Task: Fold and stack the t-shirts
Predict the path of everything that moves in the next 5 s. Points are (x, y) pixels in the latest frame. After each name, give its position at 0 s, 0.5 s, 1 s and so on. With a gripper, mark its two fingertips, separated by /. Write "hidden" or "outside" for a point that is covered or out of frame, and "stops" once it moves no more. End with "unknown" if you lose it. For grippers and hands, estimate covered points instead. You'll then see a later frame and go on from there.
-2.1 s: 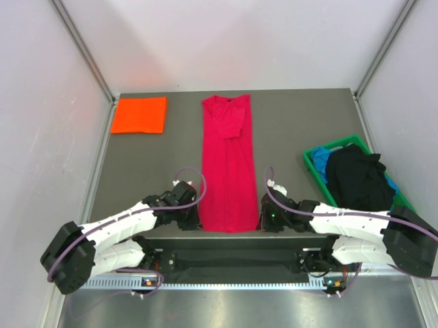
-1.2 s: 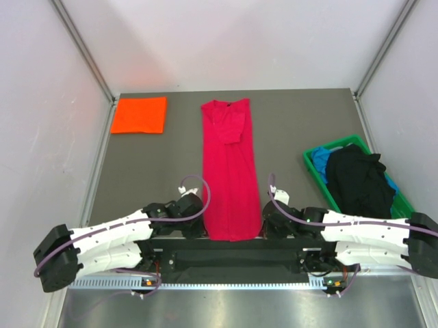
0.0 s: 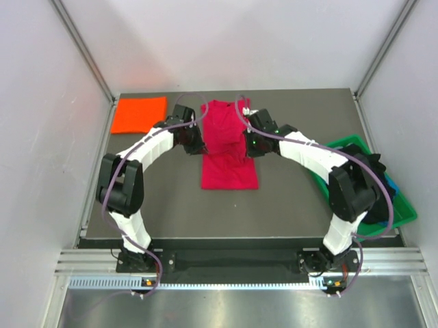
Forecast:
robot's left gripper: (207, 152)/(207, 152) (207, 143)/(207, 143) (206, 140)/(206, 140) (200, 134)/(204, 132) (206, 140)/(209, 139) (204, 145)/(206, 143) (204, 143)/(206, 141) (204, 143)/(206, 141) (204, 136)/(207, 134) (195, 145)/(201, 143) (196, 177)/(202, 175)
robot's right gripper: (247, 155)/(247, 155) (250, 142)/(250, 142) (249, 138)/(249, 138) (242, 133)/(251, 132) (234, 135)/(244, 129) (234, 140)/(240, 134) (232, 144)/(235, 142) (228, 141)/(230, 139) (229, 138)/(236, 133) (249, 129)/(261, 128) (257, 172)/(268, 173)

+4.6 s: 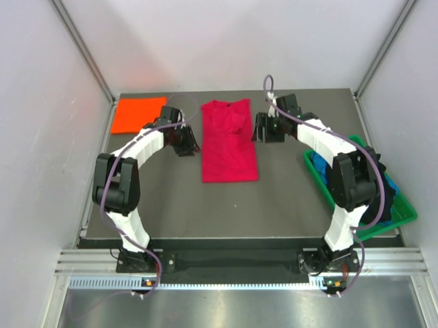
magenta t-shirt: (228, 142) (228, 142) (228, 142) (228, 142) (228, 143) (230, 153) (233, 160) stops
robot's left gripper: (194, 154)/(200, 152) (197, 177)/(203, 174) (200, 178)/(204, 176) (199, 177)/(205, 173) (203, 180)/(203, 180) (204, 194)/(204, 194) (200, 203)/(204, 202) (201, 205)/(207, 202) (205, 206)/(210, 203) (208, 204)/(208, 204) (212, 204)/(212, 204)
robot's right gripper: (252, 142)/(264, 142) (255, 173)/(266, 174) (253, 177)/(260, 177) (256, 179)/(256, 179) (256, 180)/(256, 180) (260, 193)/(260, 193) (262, 206)/(267, 206) (260, 203)/(267, 207) (260, 201)/(265, 205) (263, 203)/(263, 203) (271, 202)/(271, 202)

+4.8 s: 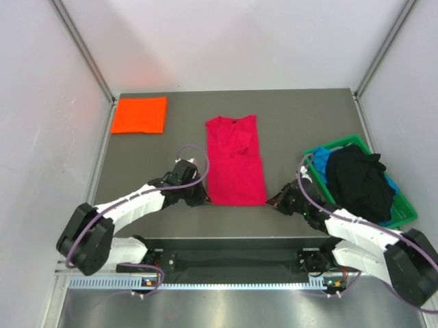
magenta t-shirt: (235, 162) (236, 161) (237, 160) (237, 155) (235, 148) (232, 144) (231, 142) (231, 143) (231, 143) (231, 143) (231, 148)
robot's left gripper: (211, 202)/(211, 202) (215, 211)/(215, 211) (216, 184)/(216, 184) (211, 146)/(211, 146) (213, 127)/(213, 127) (208, 126)/(208, 126) (203, 121)/(208, 117) (197, 127)/(204, 124) (201, 149)/(208, 147) (207, 152)/(207, 152) (202, 159)/(205, 158)
robot's right gripper: (267, 202)/(267, 202) (276, 204)/(276, 204) (276, 187)/(276, 187) (263, 142)/(263, 142) (253, 124)/(253, 124) (252, 120)/(252, 120) (253, 116)/(255, 117) (259, 120)/(267, 122) (253, 151)/(262, 153) (252, 159)/(254, 159) (255, 166)/(259, 166)

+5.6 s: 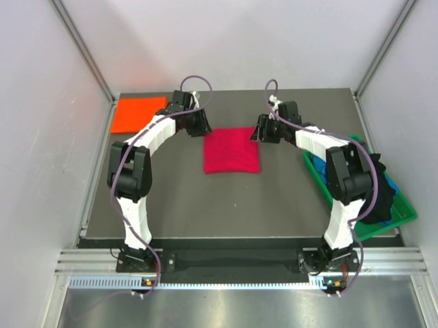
robot's left gripper: (207, 135)/(212, 133) (207, 137)/(212, 136) (208, 134)/(213, 133) (208, 124)/(212, 123) (209, 130)/(212, 128) (219, 157)/(219, 157) (215, 169)/(215, 169) (214, 156)/(214, 156) (210, 162)/(210, 162) (200, 143)/(206, 141) (206, 146)/(212, 144)
robot's right gripper: (251, 140)/(260, 140) (247, 136)/(256, 138) (247, 130)/(255, 132) (252, 128)/(255, 129) (262, 119)/(269, 122) (234, 142)/(234, 142) (238, 165)/(238, 165) (243, 152)/(244, 152) (254, 144)/(255, 144) (256, 137)/(264, 139) (256, 146)/(270, 150)

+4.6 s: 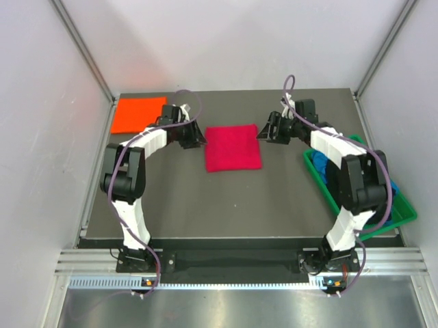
magenta t-shirt: (233, 148) (233, 148) (233, 148) (228, 147) (204, 141) (156, 115) (149, 117) (152, 111) (153, 111) (150, 110) (146, 110)
robot's left gripper: (201, 146)/(207, 143) (207, 146)/(212, 143) (213, 144)/(213, 144) (206, 141)/(206, 141) (186, 130)/(186, 130) (153, 100)/(153, 100) (143, 99)/(143, 99) (144, 92)/(144, 92) (139, 92)/(139, 92) (133, 92)/(133, 92) (127, 93)/(127, 93)
robot's right gripper: (257, 138)/(266, 141) (257, 146)/(270, 150) (256, 145)/(269, 149) (257, 148)/(270, 152) (256, 148)/(269, 151) (255, 147)/(267, 151) (253, 152)/(265, 155) stops

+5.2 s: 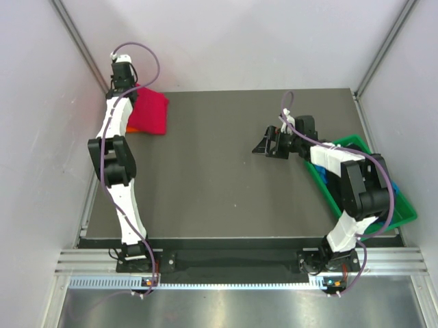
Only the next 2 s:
robot's left gripper: (125, 93)/(125, 93) (114, 106)/(124, 104) (143, 126)/(150, 123) (171, 133)/(178, 131) (186, 149)/(203, 151)
robot's right gripper: (253, 152)/(266, 155) (253, 153)/(266, 156) (256, 150)/(270, 153) (267, 148)/(285, 150) (278, 163)/(297, 164)

